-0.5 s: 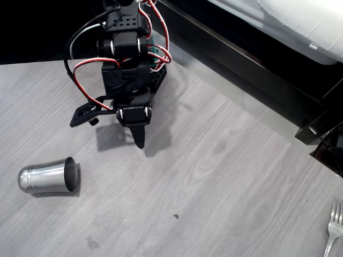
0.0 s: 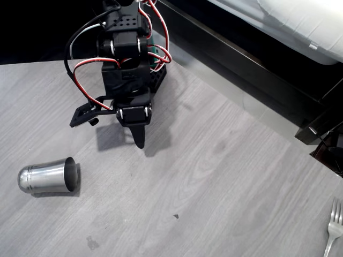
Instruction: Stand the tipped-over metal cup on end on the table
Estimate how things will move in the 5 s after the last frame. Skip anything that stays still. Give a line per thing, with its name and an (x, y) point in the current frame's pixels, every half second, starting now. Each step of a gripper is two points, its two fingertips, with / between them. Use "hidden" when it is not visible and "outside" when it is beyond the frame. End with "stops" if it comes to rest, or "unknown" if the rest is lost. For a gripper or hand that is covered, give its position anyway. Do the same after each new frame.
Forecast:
metal cup: (48, 176) (48, 176) (48, 176) (48, 176) (48, 176) (48, 176) (48, 176) (47, 178) (60, 208) (79, 220) (97, 209)
gripper: (141, 148)/(141, 148) (141, 148)/(141, 148) (141, 148)/(141, 148) (137, 149)/(137, 149) (31, 157)/(31, 158) (25, 157)/(21, 178) (34, 169)/(29, 201) (34, 174)/(32, 193) (11, 202)/(12, 223) (69, 201)/(88, 209) (70, 209)/(89, 217)

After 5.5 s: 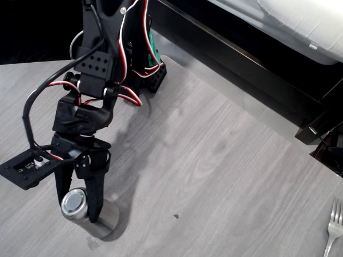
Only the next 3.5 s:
metal cup: (90, 214) (94, 216) (94, 220) (98, 222) stops
gripper: (65, 214)/(83, 223) (68, 217)/(86, 226) (68, 222)/(87, 232) (72, 221)/(103, 238) (131, 168)/(131, 169) (140, 152)/(140, 152) (142, 148)/(142, 148) (142, 148)/(142, 148)

